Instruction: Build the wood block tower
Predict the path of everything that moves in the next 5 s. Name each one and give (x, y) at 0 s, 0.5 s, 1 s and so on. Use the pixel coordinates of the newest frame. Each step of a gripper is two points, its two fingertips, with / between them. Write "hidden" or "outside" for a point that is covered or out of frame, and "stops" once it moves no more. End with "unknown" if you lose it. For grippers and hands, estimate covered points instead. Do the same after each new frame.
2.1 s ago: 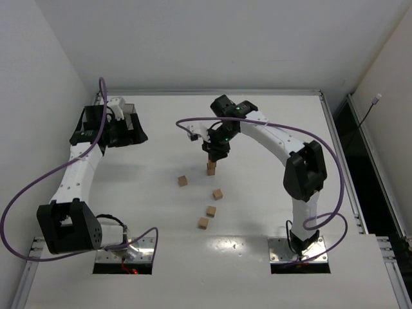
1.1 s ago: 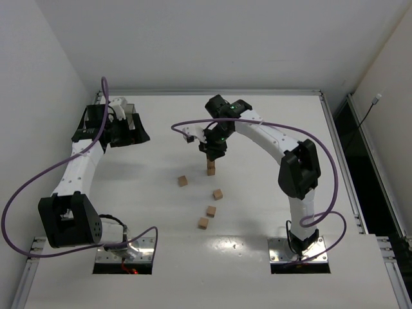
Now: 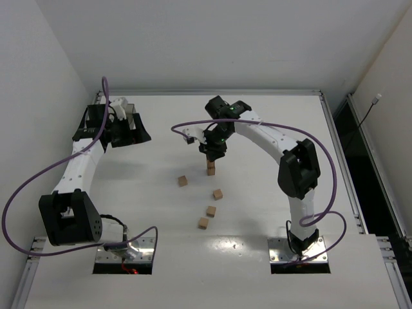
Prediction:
robot's left gripper: (133, 141)/(150, 138) (133, 140)/(150, 137) (133, 140)/(150, 137) (133, 140)/(150, 137) (137, 140)/(154, 138) (169, 168)/(174, 169) (190, 176)/(190, 176) (199, 173)/(201, 173) (198, 173)/(205, 172) stops
robot's right gripper: (210, 160)/(209, 156) (209, 161)/(208, 158) (209, 162)/(208, 158) (209, 162)/(208, 158) (210, 167)/(208, 156) (229, 151)/(230, 140) (242, 151)/(244, 148) stops

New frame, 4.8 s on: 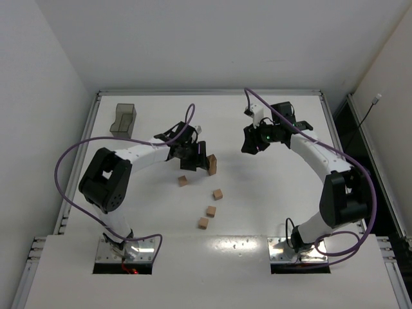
robot's left gripper: (199, 170)/(208, 170) (197, 177)/(198, 176) (202, 180)/(202, 180) (204, 177)/(204, 177) (205, 178)/(205, 178) (205, 175)/(205, 175) (206, 173)/(206, 173) (208, 170)/(208, 170) (208, 169)/(208, 169) (196, 162)/(196, 162) (195, 159)/(196, 158)
robot's right gripper: (242, 150)/(247, 146) (241, 153)/(244, 150) (241, 152)/(244, 150) (240, 152)/(244, 150) (240, 152)/(244, 150) (240, 152)/(244, 150) (240, 153)/(243, 151) (240, 154)/(243, 151) (240, 154)/(243, 151) (242, 157)/(245, 154) (240, 165)/(240, 165)

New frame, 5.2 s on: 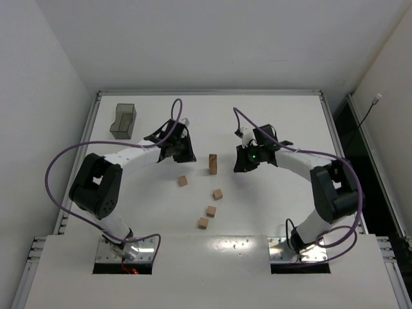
robot's left gripper: (195, 161)/(196, 161) (199, 167)/(201, 166) (203, 165)/(205, 165) (205, 166)/(208, 166) (207, 166)/(210, 165) (206, 165)/(209, 165) (195, 168)/(200, 167) (175, 158)/(185, 160) (184, 178)/(190, 189) (179, 180)/(183, 192) (184, 176)/(187, 187)
robot's right gripper: (234, 171)/(234, 171) (230, 171)/(230, 171) (228, 171)/(228, 171) (228, 170)/(228, 170) (228, 170)/(228, 170) (228, 171)/(228, 171) (231, 169)/(231, 169) (265, 139)/(266, 138) (267, 155)/(283, 134) (267, 159)/(281, 140) (266, 160)/(279, 142)

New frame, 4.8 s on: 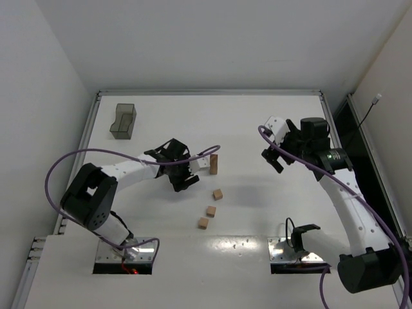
wooden cube: hidden hidden hidden hidden hidden hidden (179, 179) (178, 179) (178, 180) (179, 178) (183, 164)
robot's left gripper: (182, 177)/(186, 188) (183, 177)/(186, 184) (181, 177)/(183, 182) (180, 177)/(184, 186) (179, 180)/(184, 184) (177, 178)/(181, 181) (178, 177)/(182, 179) (177, 177)/(181, 180) (177, 177)/(182, 181) (179, 178)/(181, 180) (186, 151)/(188, 153)
robot's right gripper: (267, 160)/(280, 141) (265, 161)/(277, 143) (264, 162)/(275, 146) (263, 163)/(274, 146) (262, 163)/(273, 147) (262, 163)/(272, 148) stops

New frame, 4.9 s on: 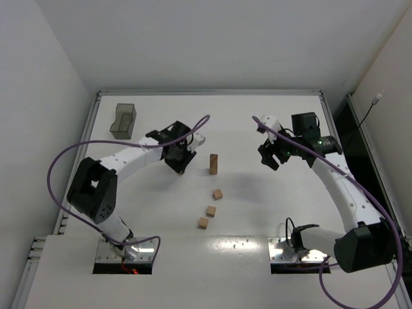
wooden cube: (180, 171) (193, 133) (205, 147) (208, 151) (210, 153) (213, 154) stops
robot's left gripper: (179, 169)/(182, 172) (192, 130)/(195, 133) (205, 146)/(207, 149) (209, 149)/(210, 153) (211, 151)/(212, 155) (215, 153)/(215, 157) stops

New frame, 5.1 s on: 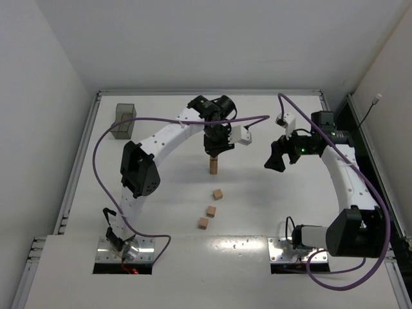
wooden cube: (218, 194) (218, 194) (218, 194) (218, 194) (218, 194) (218, 194) (218, 194) hidden (218, 195) (212, 188) (216, 163)
robot's left gripper: (216, 153)/(216, 157) (216, 153)/(216, 157) (217, 149)/(217, 164) (191, 115)/(198, 129) (147, 115)/(160, 120) (145, 123)/(157, 125) (146, 124)/(158, 126) (147, 125)/(158, 126) (148, 125)/(159, 127) (149, 129)/(159, 131) (150, 130)/(160, 132)
robot's right gripper: (265, 165)/(276, 152) (264, 165)/(275, 152) (264, 165)/(275, 152) (263, 166)/(272, 153) (243, 204)/(241, 195) (226, 200)/(224, 191) (217, 198)/(215, 188) (218, 201)/(215, 193) (216, 198)/(215, 194) (212, 192)/(210, 188) (214, 167)/(213, 163)

